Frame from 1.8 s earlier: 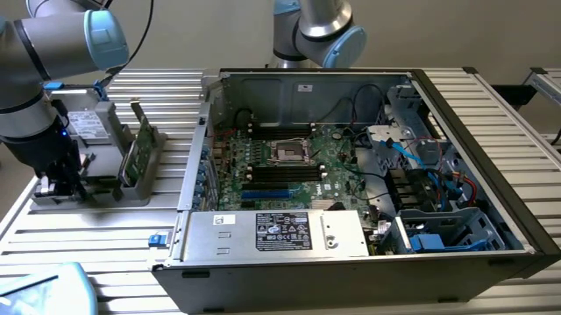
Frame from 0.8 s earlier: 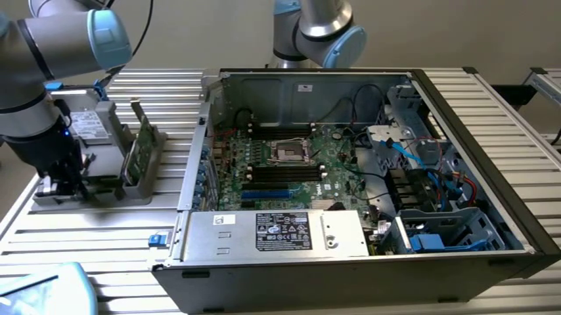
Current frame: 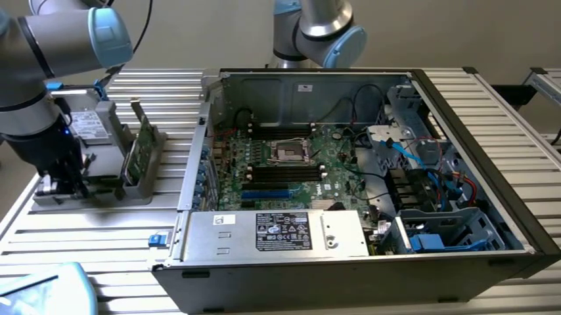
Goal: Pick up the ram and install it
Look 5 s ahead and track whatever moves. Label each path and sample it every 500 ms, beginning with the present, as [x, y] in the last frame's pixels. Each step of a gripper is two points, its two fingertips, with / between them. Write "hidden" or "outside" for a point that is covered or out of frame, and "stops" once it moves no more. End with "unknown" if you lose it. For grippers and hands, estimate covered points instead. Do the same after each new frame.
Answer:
green RAM stick: [78, 188] [77, 187] [77, 187] [76, 186] [75, 185] [72, 184] [70, 182] [67, 181] [64, 179] [62, 173] [61, 167]
gripper: [81, 194]/[80, 196] [80, 193]/[79, 195] [79, 192]/[78, 194] [78, 191]/[78, 193] [77, 189]/[77, 191] [77, 188]/[76, 190] [75, 186]/[75, 188] [73, 183]/[73, 185] [70, 178]/[70, 181] [69, 173]/[68, 175] [67, 166]/[66, 169]

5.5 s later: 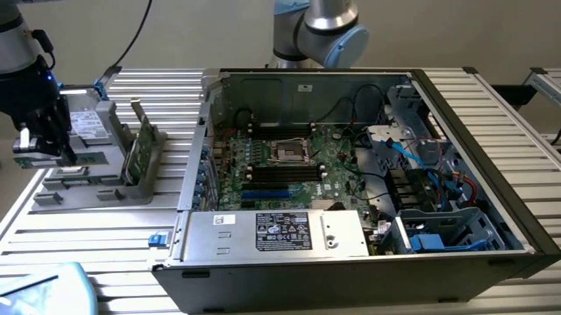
green RAM stick: [60, 160] [67, 155] [74, 149] [80, 144] [88, 138] [97, 132] [107, 127] [116, 121] [125, 117] [133, 114] [141, 112]
gripper: [70, 160]/[69, 162] [76, 152]/[76, 154] [85, 147]/[84, 149] [90, 143]/[89, 145] [99, 140]/[98, 142] [110, 136]/[109, 138] [120, 130]/[119, 132] [129, 121]/[128, 123] [137, 113]/[137, 116] [145, 112]/[145, 114] [154, 112]/[153, 114]

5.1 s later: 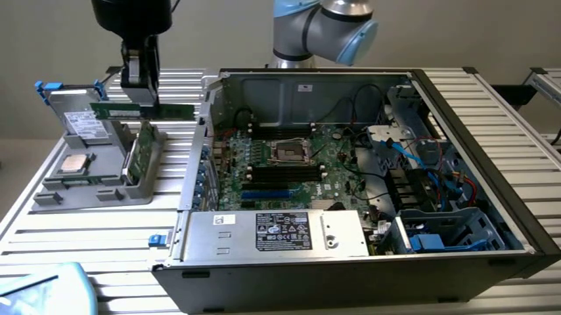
green RAM stick: [143, 111] [154, 111] [167, 110] [181, 108] [195, 105] [211, 100] [231, 97] [248, 96] [263, 97] [273, 97] [277, 97]
gripper: [156, 112]/[155, 114] [167, 111]/[167, 113] [179, 110]/[179, 113] [193, 108]/[193, 111] [209, 104]/[209, 107] [225, 99]/[225, 102] [241, 97]/[241, 99] [256, 96]/[257, 99] [270, 97]/[270, 99] [282, 96]/[283, 99] [286, 96]/[287, 98]

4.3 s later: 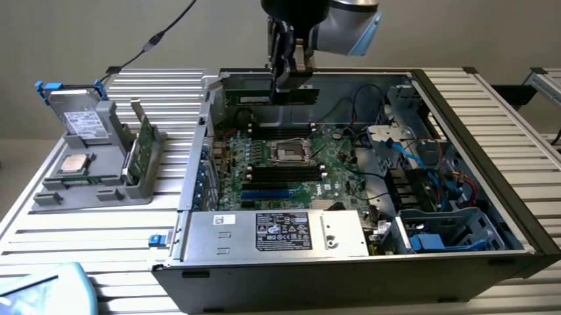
green RAM stick: [272, 97] [276, 97] [280, 97] [284, 98] [286, 99] [287, 100] [289, 101] [290, 103] [291, 104] [293, 106] [293, 109]
gripper: [278, 97]/[279, 99] [285, 96]/[286, 98] [288, 96]/[288, 98] [290, 97]/[290, 99] [291, 97]/[292, 100] [293, 99]/[293, 101] [294, 101]/[294, 103] [296, 103]/[296, 105] [298, 104]/[298, 106] stops

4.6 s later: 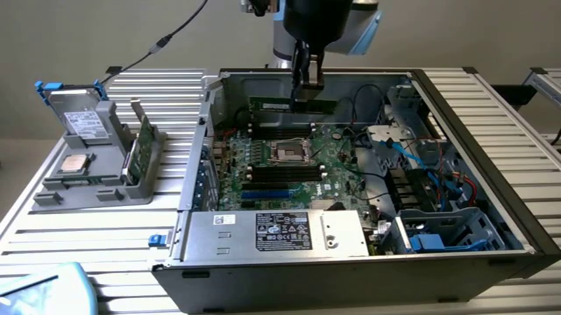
green RAM stick: [293, 106] [293, 110] [293, 113] [293, 117] [293, 121] [293, 125] [294, 130] [294, 134] [293, 137] [293, 141] [293, 144]
gripper: [297, 105]/[297, 107] [298, 108]/[299, 110] [299, 112]/[299, 114] [298, 116]/[299, 118] [298, 120]/[298, 122] [298, 124]/[298, 126] [298, 128]/[299, 130] [298, 132]/[298, 134] [298, 136]/[298, 138] [298, 140]/[298, 142] [297, 144]/[298, 146]

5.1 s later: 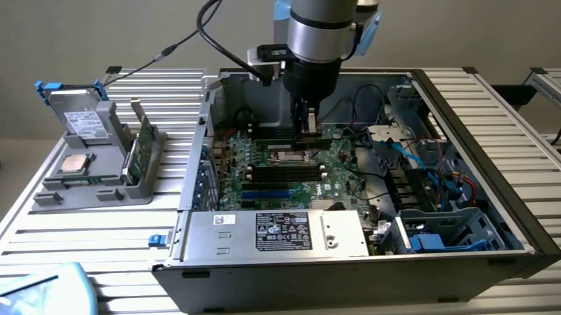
green RAM stick: [293, 145] [292, 149] [292, 152] [291, 156] [290, 160] [289, 163] [288, 165] stops
gripper: [297, 144]/[298, 146] [297, 148]/[297, 150] [296, 152]/[297, 154] [296, 155]/[296, 157] [295, 158]/[295, 160] [293, 161]/[293, 163] [291, 164]/[291, 166] stops

